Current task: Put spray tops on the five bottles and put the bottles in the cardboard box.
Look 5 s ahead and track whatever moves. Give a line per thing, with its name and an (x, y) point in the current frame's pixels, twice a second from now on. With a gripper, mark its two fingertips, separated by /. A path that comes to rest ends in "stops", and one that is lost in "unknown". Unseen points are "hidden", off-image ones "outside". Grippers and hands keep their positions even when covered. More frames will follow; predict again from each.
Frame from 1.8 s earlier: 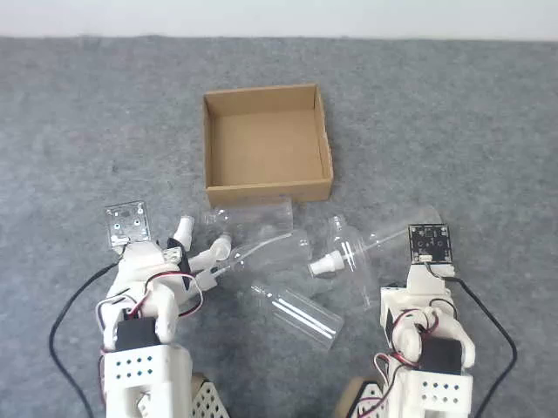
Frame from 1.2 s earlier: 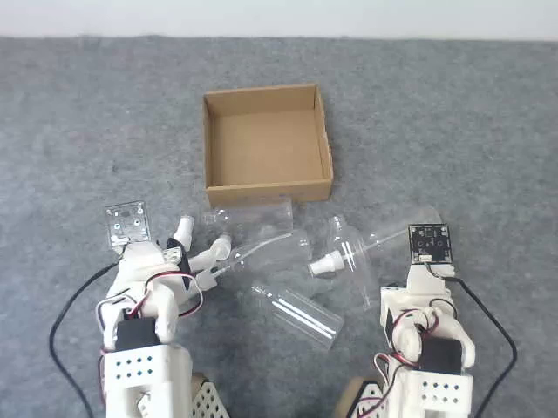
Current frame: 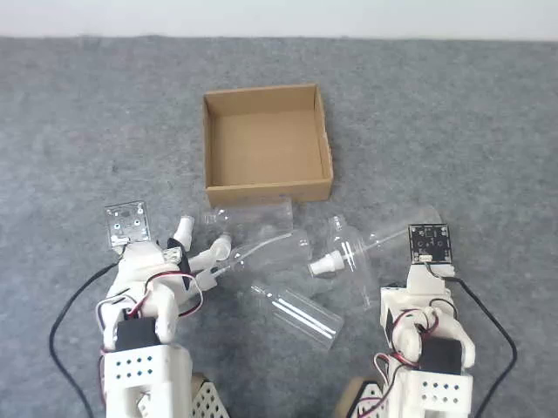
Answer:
right gripper: (391, 285)/(401, 284) (391, 285)/(401, 284) (391, 285)/(401, 284) (391, 285)/(401, 284) (382, 285)/(393, 284) (383, 284)/(394, 283) (417, 255)/(429, 254) (399, 250)/(416, 246) (365, 254)/(389, 246) (343, 258)/(371, 247) (336, 263)/(369, 251)

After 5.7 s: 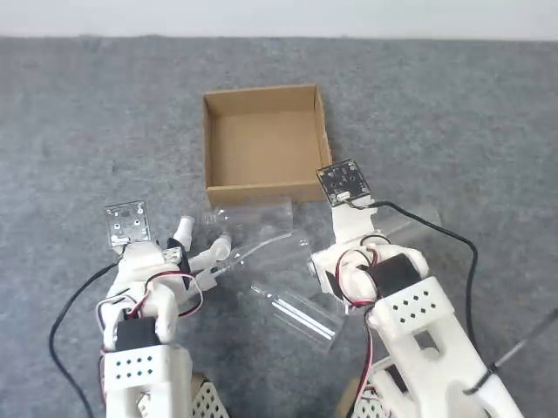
clear plastic bottle: hidden hidden hidden (353, 268) hidden (368, 261) (372, 253) (387, 244) (398, 253) (387, 255) (380, 258)
left gripper: (158, 240)/(170, 238) (158, 240)/(170, 238) (158, 240)/(170, 238) (158, 240)/(170, 238) (158, 240)/(170, 238) (158, 240)/(170, 238) (158, 240)/(170, 238) (158, 240)/(170, 238) (158, 240)/(170, 238) (155, 237)/(168, 233) (120, 217)/(135, 213)
right gripper: (326, 270)/(366, 256) (326, 276)/(367, 262) (330, 278)/(369, 265) (338, 276)/(374, 265) (344, 272)/(379, 262) (347, 268)/(385, 258) (351, 259)/(397, 246) (362, 253)/(413, 238) (373, 266)/(429, 251) (363, 267)/(419, 251) (356, 269)/(412, 252)

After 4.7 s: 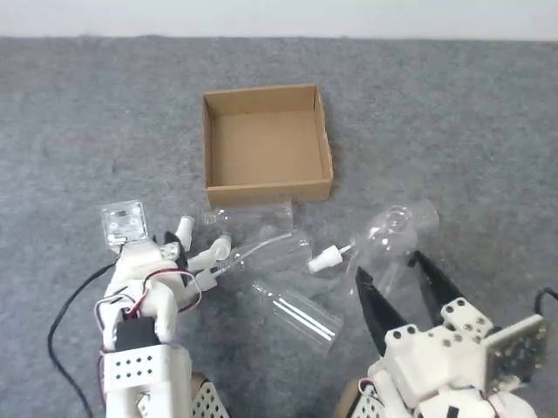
white spray top with tube: (215, 251) (215, 251) (215, 251) (215, 251) (215, 251) (215, 251) hidden hidden hidden (200, 243) (200, 243)
left gripper: (154, 235)/(167, 232) (104, 207)/(120, 203) (101, 198)/(125, 193) (137, 204)/(164, 206) (172, 216)/(201, 225) (194, 226)/(224, 239) (201, 235)/(229, 252) (197, 237)/(221, 255) (184, 237)/(207, 253) (171, 239)/(194, 254) (174, 235)/(198, 253)
right gripper: (358, 267)/(415, 251) (355, 269)/(410, 253) (354, 271)/(409, 253) (353, 272)/(407, 253) stops

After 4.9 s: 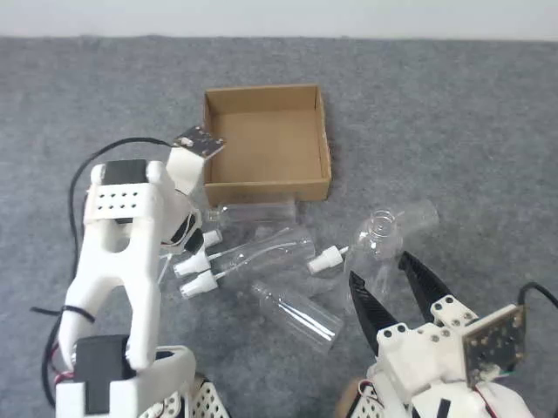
clear plastic bottle: (373, 258) (373, 258) (373, 258) (373, 258) (373, 258) (373, 258) (371, 257) (368, 255) (365, 253) (349, 254) (346, 253)
white spray top with tube: (200, 243) hidden (200, 243) (195, 253) (194, 258) (184, 241) (177, 227) (170, 214) (164, 201) (148, 199) (130, 209)
white spray top with tube: (216, 277) (216, 277) (216, 277) (217, 286) stops
white spray top with tube: (209, 258) (209, 258) (209, 258) (213, 269) stops
left gripper: (171, 237)/(194, 253) (182, 232)/(207, 252) (188, 234)/(212, 255) (194, 246)/(214, 265) (194, 246)/(208, 259) (183, 225)/(199, 234) (170, 209)/(190, 212) (155, 195)/(179, 192) (140, 181)/(168, 172) (112, 180)/(143, 163) (83, 194)/(110, 176)
right gripper: (350, 272)/(404, 252) (350, 272)/(404, 252) (350, 272)/(404, 252) (350, 272)/(404, 252) (350, 272)/(404, 252) (350, 272)/(404, 252) (349, 270)/(401, 250) (346, 267)/(397, 248) (343, 264)/(393, 245) (329, 267)/(376, 243) (325, 265)/(372, 241)

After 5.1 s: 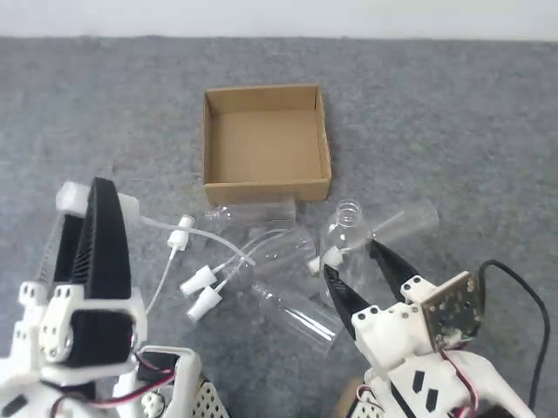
clear plastic bottle: (345, 253) (345, 253) (332, 259) (316, 269) (298, 293) (298, 294) (297, 292) (292, 283) stops
white spray top with tube: (126, 212) (115, 237) (106, 239) (103, 239) (122, 244) (112, 250) (105, 254) (112, 252) (129, 243) (146, 235) (165, 237)
left gripper: (77, 197)/(103, 179) (63, 229)/(87, 208) (50, 233)/(72, 210) (44, 234)/(64, 212) (65, 233)/(87, 212) (55, 243)/(76, 222) (49, 250)/(68, 229) (56, 246)/(79, 224) (77, 233)/(102, 215) (98, 221)/(125, 205) (122, 222)/(151, 207)
right gripper: (324, 265)/(371, 240) (324, 264)/(371, 239) (312, 275)/(357, 246) (297, 290)/(339, 255) (281, 313)/(311, 268) (282, 315)/(308, 268) (282, 314)/(305, 266) (277, 307)/(300, 259) (275, 308)/(298, 260) stops

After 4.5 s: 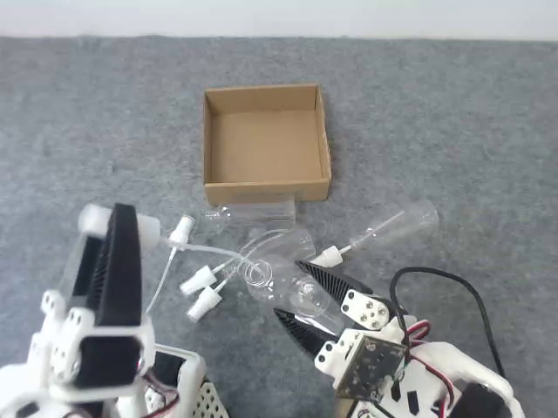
clear plastic bottle: (288, 285) (288, 285) (288, 285) (288, 283) (288, 280) (281, 276) (282, 272) (282, 271) (283, 268) (282, 265) (269, 258)
white spray top with tube: (146, 235) (165, 237) (184, 238) (213, 240) (249, 243) (245, 242) (261, 241) (262, 240) (264, 237) (263, 234) (251, 228)
left gripper: (98, 221)/(125, 205) (122, 222)/(151, 207) (147, 223)/(177, 210) (186, 222)/(217, 218) (234, 221)/(266, 230) (228, 220)/(262, 229) (243, 228)/(289, 246) (219, 230)/(261, 254) (178, 215)/(219, 224) (145, 202)/(185, 197) (148, 197)/(184, 187)
right gripper: (274, 308)/(296, 261) (274, 308)/(296, 261) (274, 308)/(296, 261) (273, 306)/(296, 260) (273, 303)/(297, 257) (263, 300)/(291, 253) (265, 296)/(296, 246) (263, 293)/(296, 246) (265, 290)/(299, 244) (264, 286)/(299, 241) (252, 280)/(286, 234)

